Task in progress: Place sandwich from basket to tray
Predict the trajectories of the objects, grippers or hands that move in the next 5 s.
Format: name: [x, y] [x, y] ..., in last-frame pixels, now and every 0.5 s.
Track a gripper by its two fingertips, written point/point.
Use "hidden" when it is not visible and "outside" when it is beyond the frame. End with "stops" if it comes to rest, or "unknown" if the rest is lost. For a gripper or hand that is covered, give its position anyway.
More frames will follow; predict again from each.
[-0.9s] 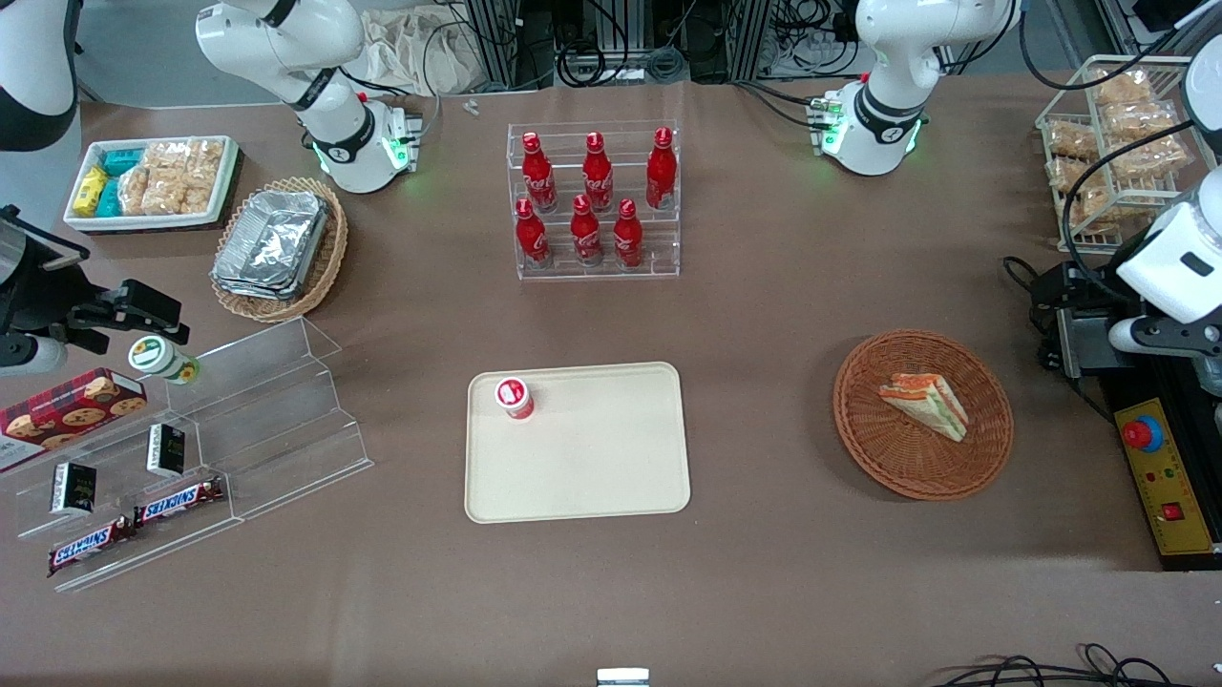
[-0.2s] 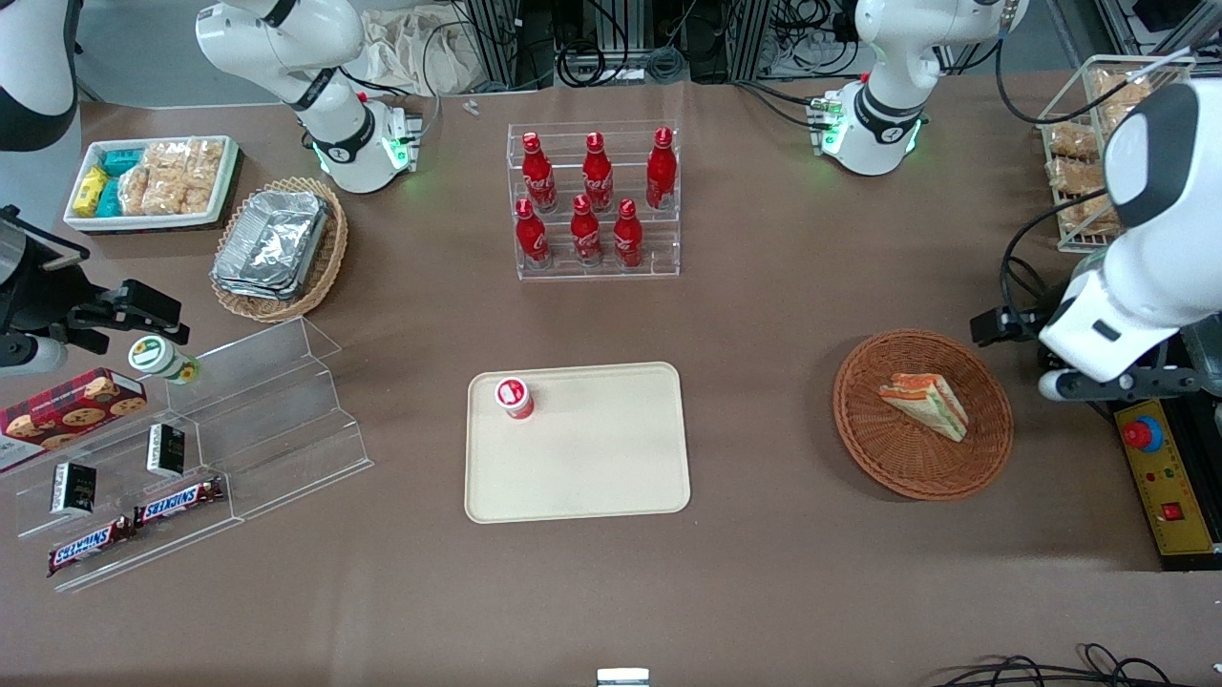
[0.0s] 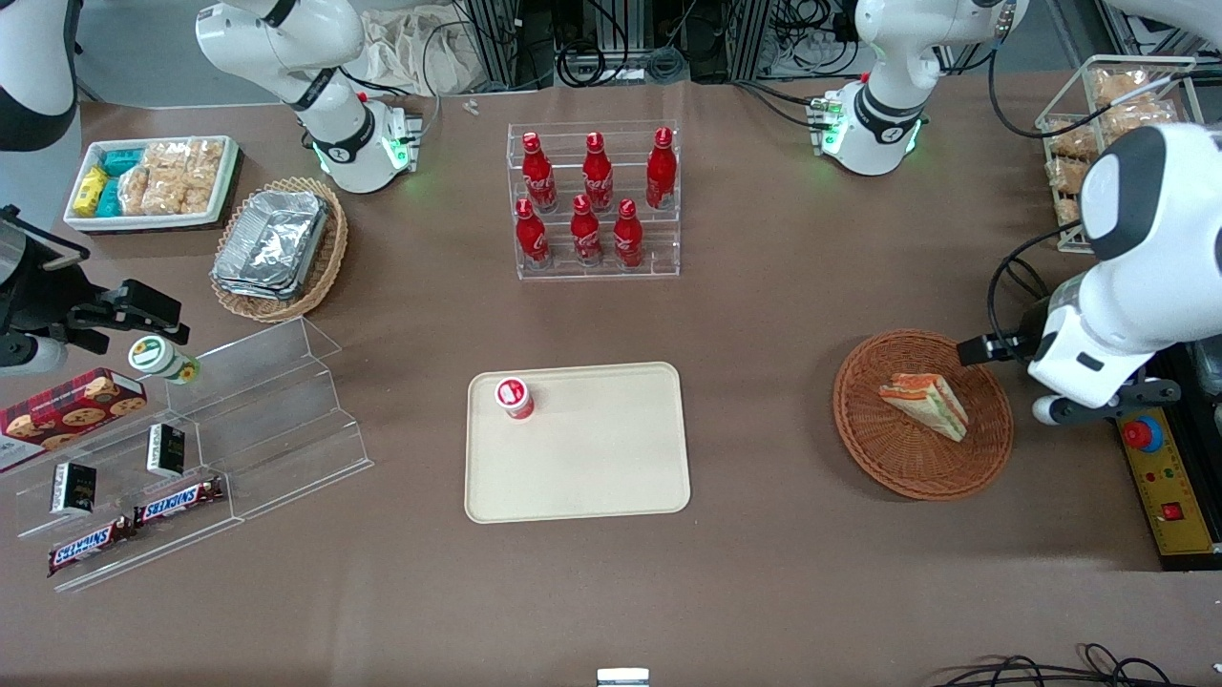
wrapped triangular sandwich: [926, 405] [926, 405] [926, 405] [926, 405] [926, 405] [926, 405] [923, 404] [905, 398] [886, 393] [825, 396] [694, 420]
gripper: [965, 363]/[1032, 348] [941, 404]/[982, 363] [933, 407]/[960, 361] [940, 415]/[958, 367] [940, 421]/[953, 371] [935, 424]/[946, 374] [925, 428]/[934, 384] [933, 427]/[936, 409] [943, 411]/[945, 401] [813, 377]/[821, 370] [669, 408]/[678, 406]

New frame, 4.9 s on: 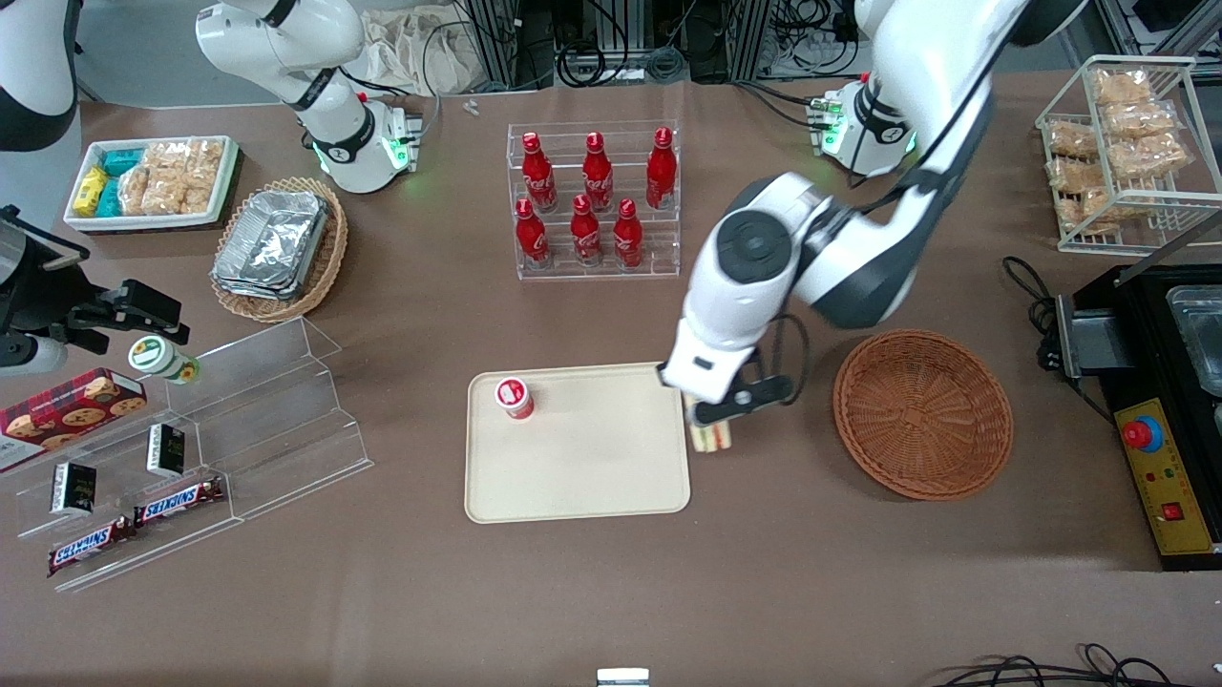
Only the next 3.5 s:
wrapped triangular sandwich: [706, 414] [663, 433] [653, 439] stops
gripper: [692, 391]/[701, 388] [646, 425]/[655, 424] [640, 423]/[655, 423] [634, 433]/[684, 432] [672, 451]/[729, 442] [785, 422]/[850, 407] [899, 355]/[972, 340] [959, 322]/[1032, 315]

